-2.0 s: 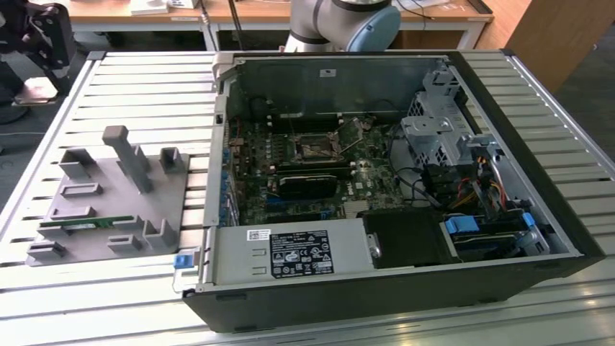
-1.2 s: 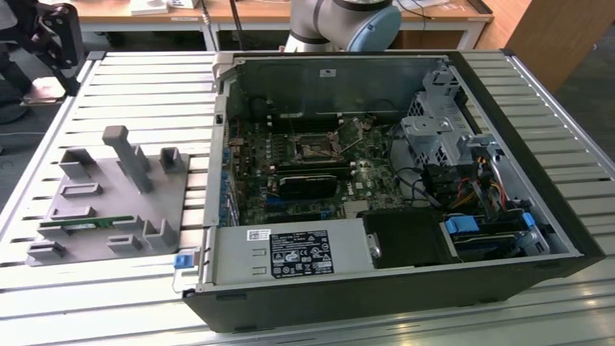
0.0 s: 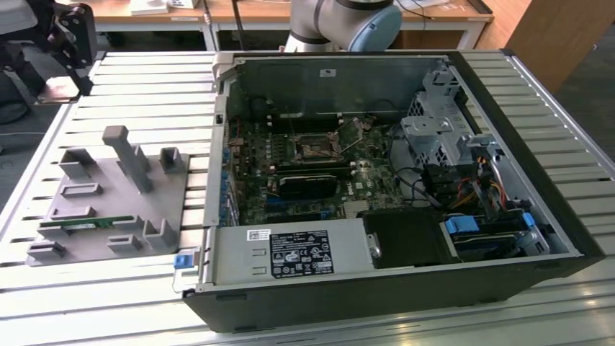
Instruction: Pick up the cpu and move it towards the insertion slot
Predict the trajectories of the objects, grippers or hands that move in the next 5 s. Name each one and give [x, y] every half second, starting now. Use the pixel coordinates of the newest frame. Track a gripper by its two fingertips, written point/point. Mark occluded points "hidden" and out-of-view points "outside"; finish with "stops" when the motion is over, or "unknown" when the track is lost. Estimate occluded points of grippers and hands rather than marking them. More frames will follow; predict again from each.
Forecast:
silver square cpu: [60, 89] [66, 89] [72, 89] [79, 89] [86, 89] [93, 89] [100, 89] [108, 89] [115, 88] [120, 88] [126, 88]
black two-finger gripper: [37, 91]/[86, 89] [43, 91]/[92, 89] [50, 91]/[99, 89] [57, 91]/[105, 89] [64, 91]/[111, 89] [71, 91]/[118, 89] [79, 91]/[125, 89] [87, 91]/[133, 89] [94, 91]/[139, 89] [100, 91]/[144, 89] [106, 91]/[150, 89]

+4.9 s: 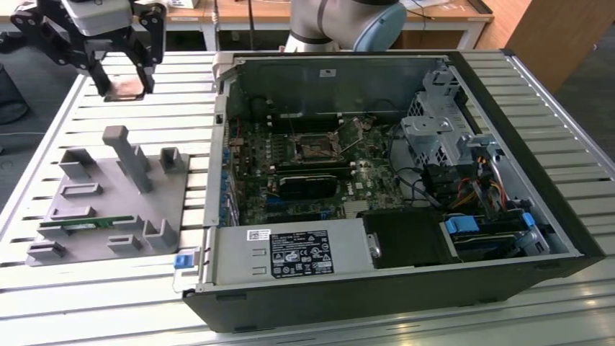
silver square cpu: [125, 88] [130, 88] [136, 87] [141, 87] [148, 87] [154, 87] [160, 86] [165, 86] [171, 86] [177, 86] [184, 85]
black two-finger gripper: [105, 91]/[149, 89] [110, 91]/[154, 89] [116, 91]/[159, 89] [121, 91]/[164, 89] [128, 91]/[171, 89] [134, 91]/[176, 89] [139, 90]/[182, 88] [145, 90]/[188, 88] [151, 90]/[194, 88] [156, 90]/[200, 88] [164, 90]/[206, 88]

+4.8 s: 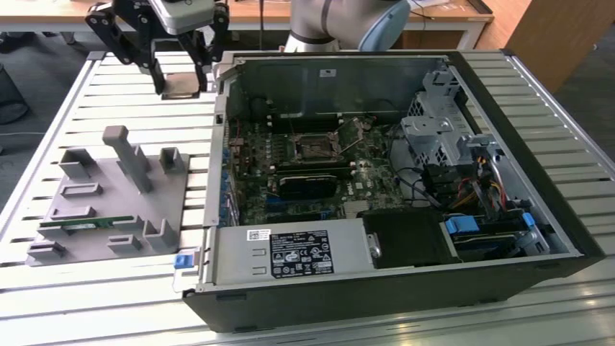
silver square cpu: [181, 86] [189, 85] [197, 85] [205, 84] [212, 83] [218, 81] [226, 79] [233, 78] [240, 76] [246, 75] [252, 73]
black two-finger gripper: [160, 90]/[203, 88] [169, 90]/[211, 88] [177, 89]/[219, 87] [184, 89]/[226, 87] [191, 87]/[233, 85] [198, 86]/[239, 84] [205, 84]/[246, 82] [213, 82]/[253, 80] [220, 81]/[260, 79] [226, 78]/[267, 77] [233, 77]/[273, 75]

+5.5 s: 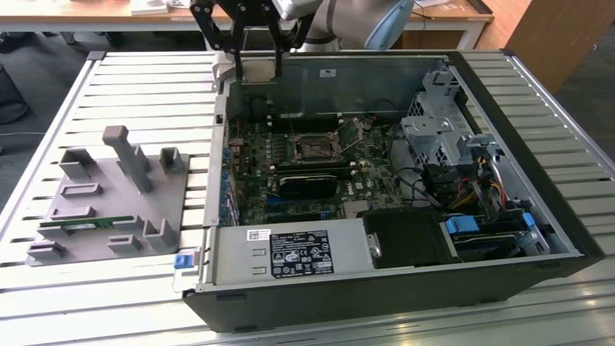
silver square cpu: [258, 71] [264, 69] [271, 67] [277, 65] [283, 63] [289, 62] [295, 60] [302, 59] [310, 58] [318, 57] [324, 57]
black two-finger gripper: [239, 75]/[279, 73] [246, 73]/[285, 71] [252, 71]/[291, 69] [258, 69]/[297, 67] [264, 67]/[303, 65] [270, 66]/[308, 64] [277, 64]/[314, 62] [284, 63]/[321, 61] [292, 62]/[329, 61] [300, 61]/[336, 60] [307, 61]/[342, 60]

